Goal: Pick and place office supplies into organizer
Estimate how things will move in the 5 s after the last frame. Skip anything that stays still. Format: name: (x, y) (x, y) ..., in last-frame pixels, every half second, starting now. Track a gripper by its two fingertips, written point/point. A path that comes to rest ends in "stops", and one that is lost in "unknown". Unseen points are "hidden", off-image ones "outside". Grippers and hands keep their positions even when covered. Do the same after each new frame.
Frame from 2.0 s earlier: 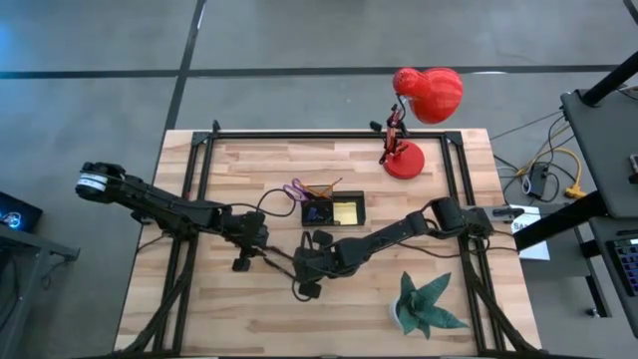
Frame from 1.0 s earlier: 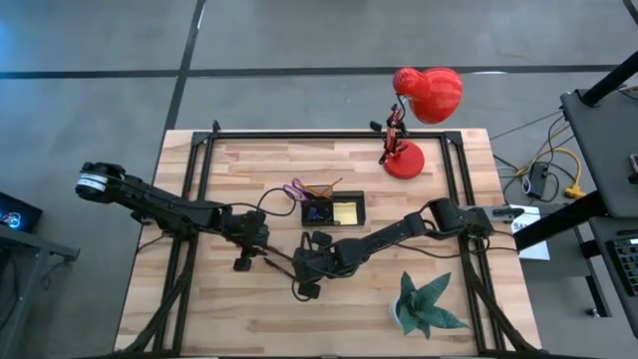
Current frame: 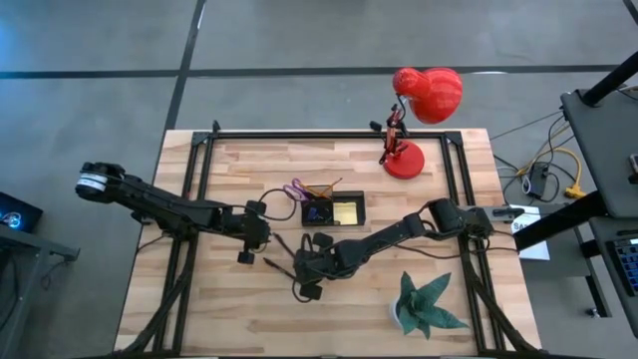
robot's right gripper: (304, 265)/(304, 265) (301, 261)/(301, 261) (298, 262)/(298, 261) (299, 261)/(299, 260) (301, 261)/(301, 261) (303, 256)/(303, 255) (297, 258)/(297, 258) (297, 258)/(297, 258) (297, 257)/(297, 257) (298, 253)/(298, 253) (302, 255)/(303, 255)

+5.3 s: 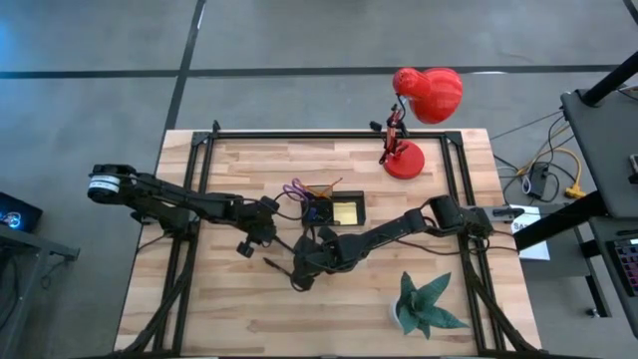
black pen: (285, 245) (285, 245) (285, 245) (285, 245) (285, 245) (285, 245) (285, 245) (287, 232) (290, 210) (306, 199) hidden
robot's left gripper: (276, 233)/(274, 236) (276, 232)/(274, 236) (276, 232)/(274, 236) (276, 232)/(274, 236) (276, 232)/(274, 236) (275, 233)/(273, 237) (276, 236)/(274, 239) (277, 232)/(277, 233) (278, 206)/(278, 207) (287, 168)/(286, 169) (294, 172)/(293, 172)
robot's right gripper: (302, 256)/(303, 256) (302, 255)/(302, 254) (302, 256)/(302, 255) (299, 256)/(300, 256) (300, 258)/(300, 258) (300, 258)/(301, 258) (300, 257)/(300, 257) (301, 253)/(301, 253) (330, 205)/(330, 205) (339, 190)/(339, 190) (356, 180)/(356, 179)

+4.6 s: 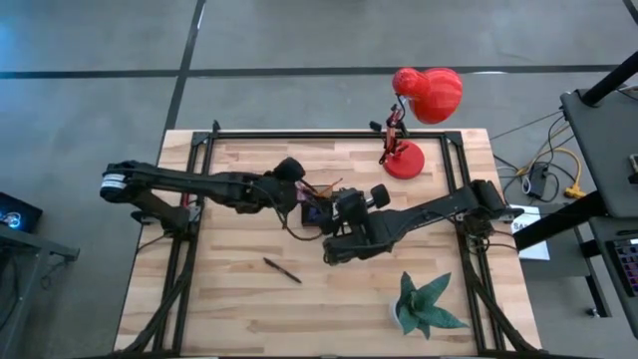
robot's left gripper: (288, 168)/(287, 169) (297, 173)/(296, 174) (308, 182)/(306, 183) (298, 170)/(295, 174) (264, 218)/(264, 224) (257, 247)/(256, 251) (258, 256)/(258, 259) (263, 259)/(263, 262) stops
robot's right gripper: (341, 188)/(342, 188) (357, 178)/(357, 178) (357, 178)/(358, 178) (358, 183)/(358, 183) (316, 248)/(316, 248) (303, 268)/(303, 268) (297, 286)/(297, 286) (300, 285)/(300, 285) (297, 281)/(297, 280) stops

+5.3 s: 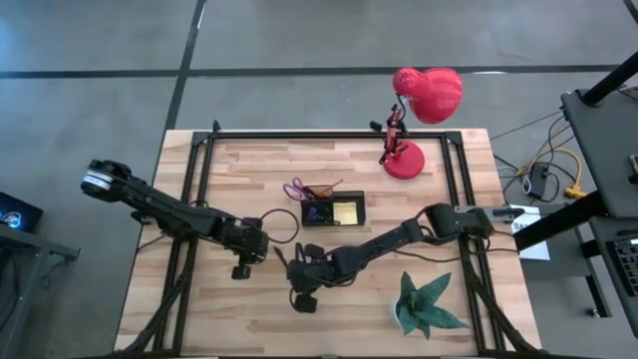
black pen: (287, 266) (286, 266) (286, 266) (287, 261) (288, 254) (288, 249) stops
robot's left gripper: (265, 257)/(264, 260) (265, 258)/(265, 261) (266, 258)/(265, 261) (267, 258)/(266, 261) (267, 258)/(266, 261) (267, 258)/(266, 261) (268, 254)/(268, 257) (270, 250)/(270, 253) stops
robot's right gripper: (295, 281)/(295, 281) (295, 281)/(295, 281) (295, 290)/(295, 290) (293, 283)/(293, 283) (298, 261)/(298, 261) (308, 246)/(308, 246) stops

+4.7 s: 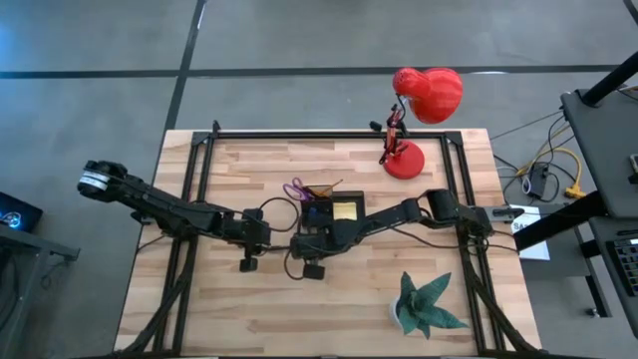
black pen: (284, 248) (284, 248) (286, 247) (291, 247) (293, 251) (293, 252) (296, 257) stops

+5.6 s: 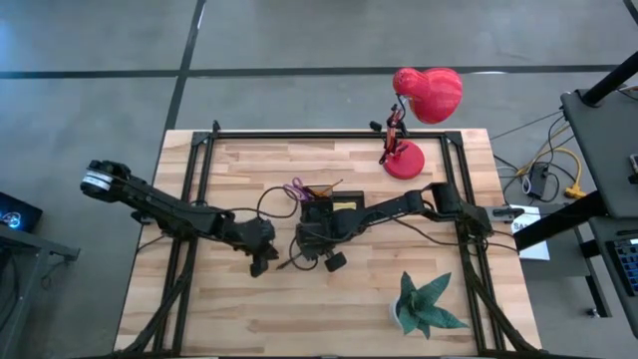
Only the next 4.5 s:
robot's left gripper: (278, 253)/(279, 256) (282, 260)/(283, 262) (276, 261)/(278, 267) (273, 271)/(275, 276) (273, 269)/(275, 274) (274, 269)/(276, 274) (275, 270)/(276, 275) (280, 279)/(282, 284) (277, 271)/(279, 277) (272, 270)/(274, 275)

